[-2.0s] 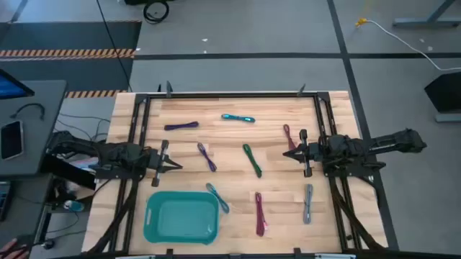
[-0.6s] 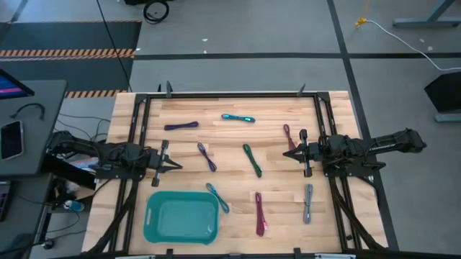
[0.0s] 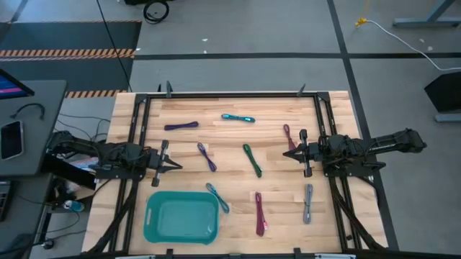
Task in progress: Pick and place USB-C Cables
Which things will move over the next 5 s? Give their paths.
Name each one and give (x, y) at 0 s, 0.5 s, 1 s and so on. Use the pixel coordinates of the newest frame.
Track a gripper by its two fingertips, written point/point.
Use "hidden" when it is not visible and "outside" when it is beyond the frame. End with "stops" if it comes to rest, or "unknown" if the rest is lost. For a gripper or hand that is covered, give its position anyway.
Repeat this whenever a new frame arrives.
robot's left gripper: (183, 167)/(183, 168) (183, 167)/(183, 168) (183, 166)/(183, 167) (179, 156)/(178, 157) (174, 148)/(173, 149) (172, 136)/(172, 136) stops
robot's right gripper: (283, 155)/(283, 154) (283, 155)/(283, 154) (283, 155)/(283, 154) (283, 155)/(283, 154) (287, 148)/(287, 148) (309, 125)/(309, 124) (314, 121)/(313, 121) (315, 121)/(315, 120) (295, 119)/(295, 119) (296, 130)/(296, 130) (292, 150)/(296, 147)

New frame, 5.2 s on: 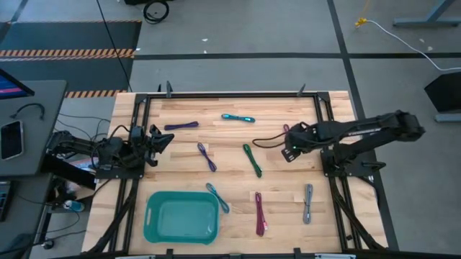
maroon coiled cable: (290, 139) (290, 139) (289, 139) (286, 138) (270, 127) (258, 116) (260, 125) (262, 143) (258, 147) (254, 150) (251, 153)
robot's left gripper: (175, 135)/(175, 136) (175, 135)/(175, 136) (175, 136)/(175, 136) (175, 136)/(175, 136) (175, 136)/(175, 136) (177, 125)/(177, 125) (222, 126)/(223, 132) (253, 130)/(254, 146) (258, 137)/(258, 151) (260, 138)/(259, 152) (262, 141)/(262, 151)
robot's right gripper: (290, 150)/(297, 146) (285, 148)/(292, 143) (286, 147)/(293, 142) (287, 146)/(289, 145) (273, 141)/(273, 141) (256, 121)/(256, 121) (257, 131)/(256, 130) (263, 154)/(262, 154) (261, 159)/(260, 158) (252, 157)/(252, 157) (249, 160)/(249, 160)

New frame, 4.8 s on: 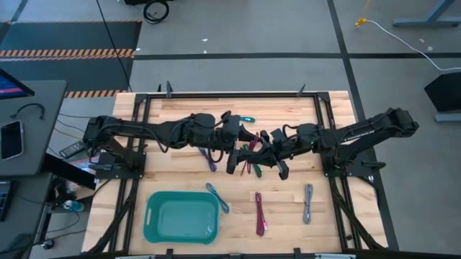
maroon coiled cable: (251, 153) (251, 153) (251, 154) (230, 160) (199, 185) (181, 207) (177, 220) (182, 221) (185, 222) (187, 222) (189, 221)
robot's left gripper: (262, 140)/(262, 153) (262, 144)/(262, 144) (262, 142)/(262, 143) (252, 142)/(252, 143) (203, 192)/(203, 192) (183, 207)/(183, 207) (191, 218)/(191, 219) (196, 221)/(196, 222) (198, 222)/(198, 223) (198, 219)/(197, 225) (202, 190)/(204, 198)
robot's right gripper: (248, 161)/(248, 160) (250, 160)/(249, 159) (253, 164)/(249, 159) (272, 151)/(265, 145) (288, 136)/(281, 128) (284, 133)/(278, 126) (285, 136)/(279, 129) (287, 139)/(280, 132) stops

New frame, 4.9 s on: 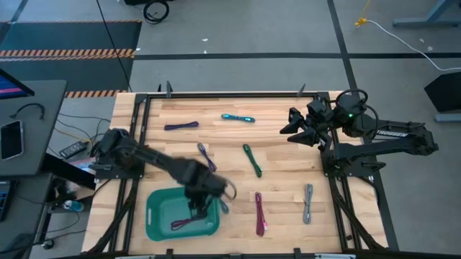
purple coiled cable: (207, 157) hidden (207, 157) (207, 157) (207, 157) (207, 157) (208, 159) (209, 158) (209, 170) (209, 182) (209, 194)
robot's left gripper: (196, 197)/(198, 205) (216, 149)/(216, 158) (206, 155)/(202, 162) (205, 153)/(200, 159) (211, 153)/(206, 158) (210, 148)/(206, 153) (210, 152)/(205, 157) (206, 156)/(204, 158) (213, 150)/(212, 151) (214, 148)/(214, 149) (201, 191)/(201, 192)

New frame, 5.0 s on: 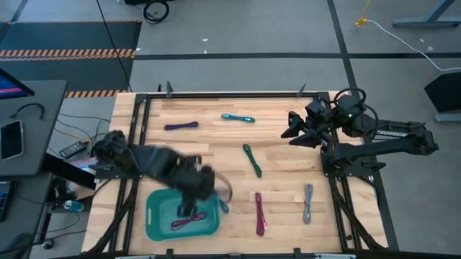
purple coiled cable: (209, 194) (202, 205) (195, 215) (189, 226) (191, 228) (192, 222) stops
robot's left gripper: (201, 191)/(201, 192) (174, 210)/(174, 210) (183, 220)/(184, 220) (185, 225)/(185, 225) (185, 221)/(187, 227) (195, 208)/(198, 213) (201, 164)/(203, 168) (193, 132)/(194, 137) (189, 122)/(190, 132) (191, 121)/(193, 131) (197, 118)/(198, 128)
robot's right gripper: (290, 142)/(282, 136) (290, 143)/(282, 137) (290, 143)/(282, 137) (289, 143)/(282, 137) (289, 143)/(282, 137) (289, 143)/(282, 137) (289, 143)/(282, 137) (288, 141)/(281, 135) (286, 138)/(279, 132) (285, 136)/(279, 130) (284, 134)/(278, 129)

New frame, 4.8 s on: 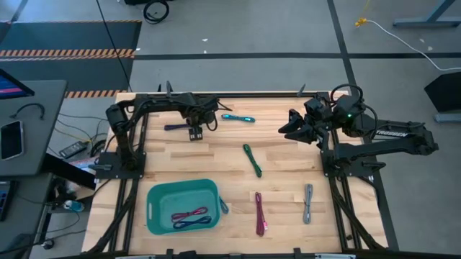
purple coiled cable: (181, 126) (181, 126) (181, 126) (181, 128) (177, 129) (174, 145) (181, 186) (188, 212) (188, 216) (185, 217) (183, 205)
robot's left gripper: (195, 120)/(197, 130) (192, 117)/(193, 127) (192, 119)/(194, 128) (192, 124)/(193, 130) (187, 127)/(187, 128) (189, 133)/(189, 134) (191, 180)/(191, 181) (202, 202)/(203, 203) (203, 207)/(204, 208) (199, 207)/(199, 208) (198, 203)/(199, 205)

